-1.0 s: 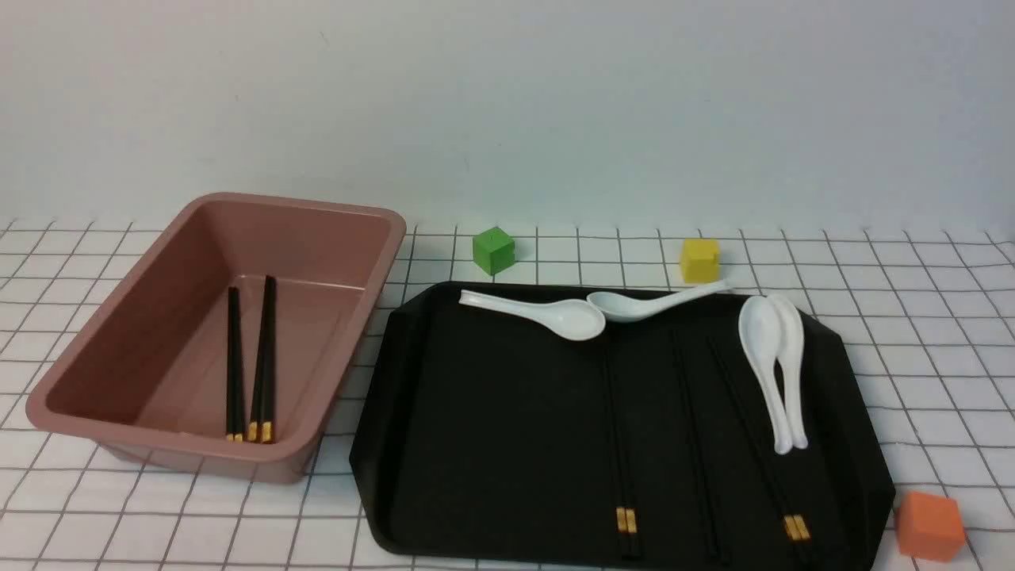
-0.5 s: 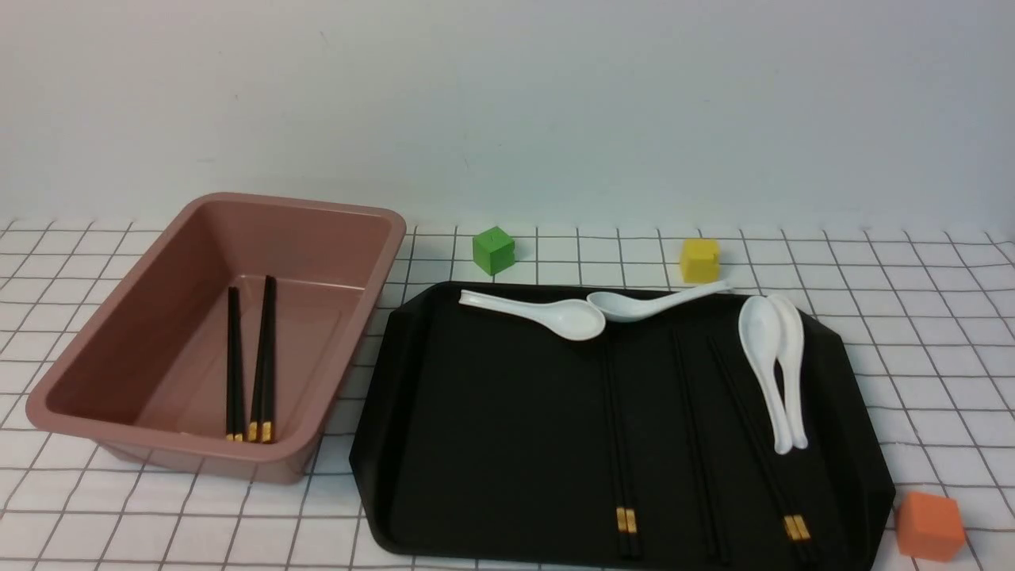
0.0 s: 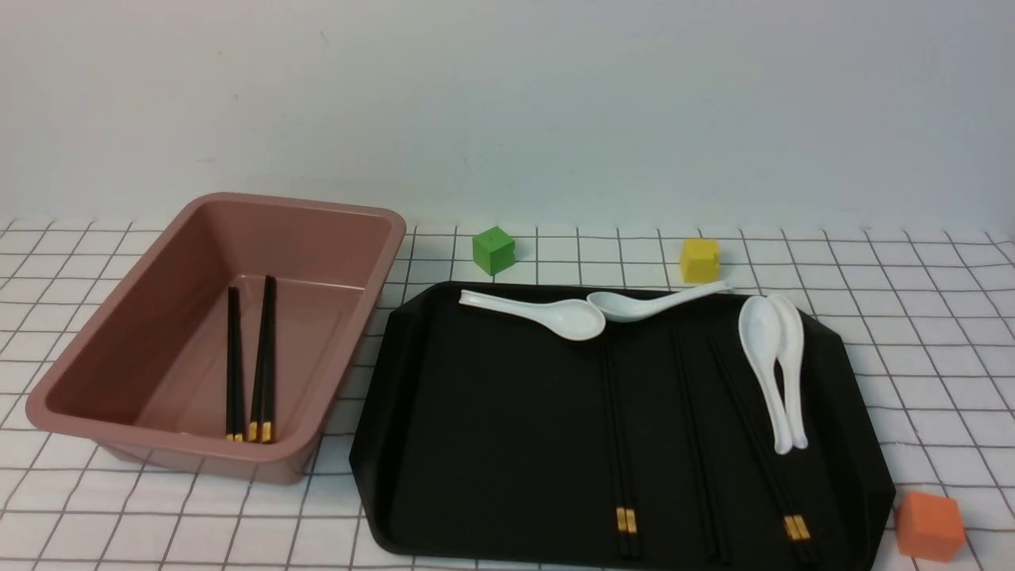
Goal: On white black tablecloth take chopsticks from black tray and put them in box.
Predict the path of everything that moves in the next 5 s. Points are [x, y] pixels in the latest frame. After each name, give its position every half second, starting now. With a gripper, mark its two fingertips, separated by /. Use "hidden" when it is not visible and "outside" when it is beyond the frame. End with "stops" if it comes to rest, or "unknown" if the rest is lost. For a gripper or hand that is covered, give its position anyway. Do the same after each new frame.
black chopstick pair with gold bands: [619, 446] [619, 446] [619, 446] [619, 446] [619, 446] [619, 446] [611, 446] [547, 219] [241, 279] [292, 360] [292, 360]
robot's left gripper: outside outside outside [266, 521]/[266, 521] [571, 486]/[588, 484] [600, 490]/[645, 491] [610, 495]/[625, 496] [536, 241]/[556, 241] [235, 320]/[253, 316] [242, 350]/[277, 344] [140, 237]/[140, 237]

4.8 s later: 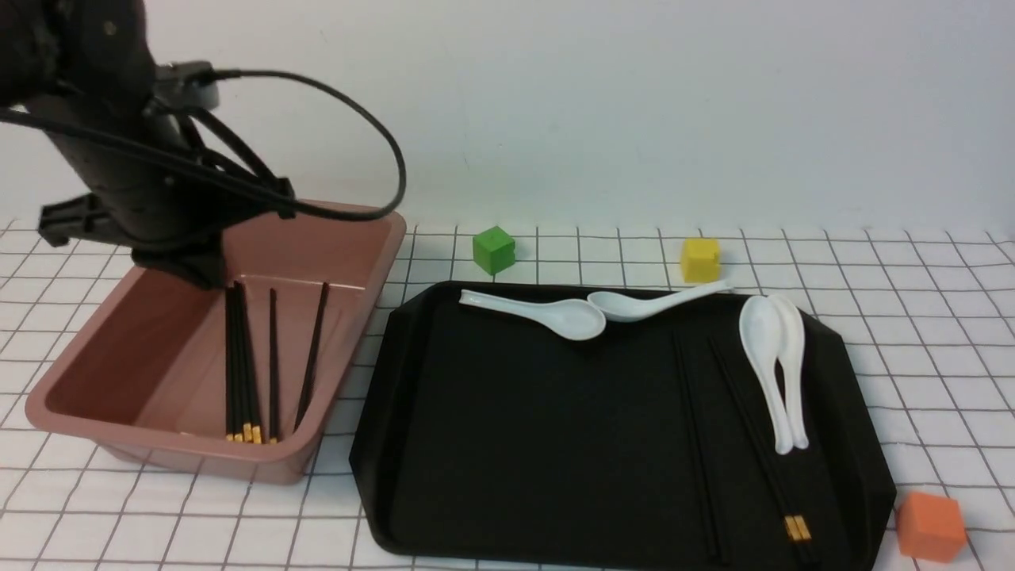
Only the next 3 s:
robot's left gripper: [210, 273]/[214, 273] [47, 307]/[47, 307] [13, 377]/[13, 377] [16, 382]/[16, 382] outside outside outside

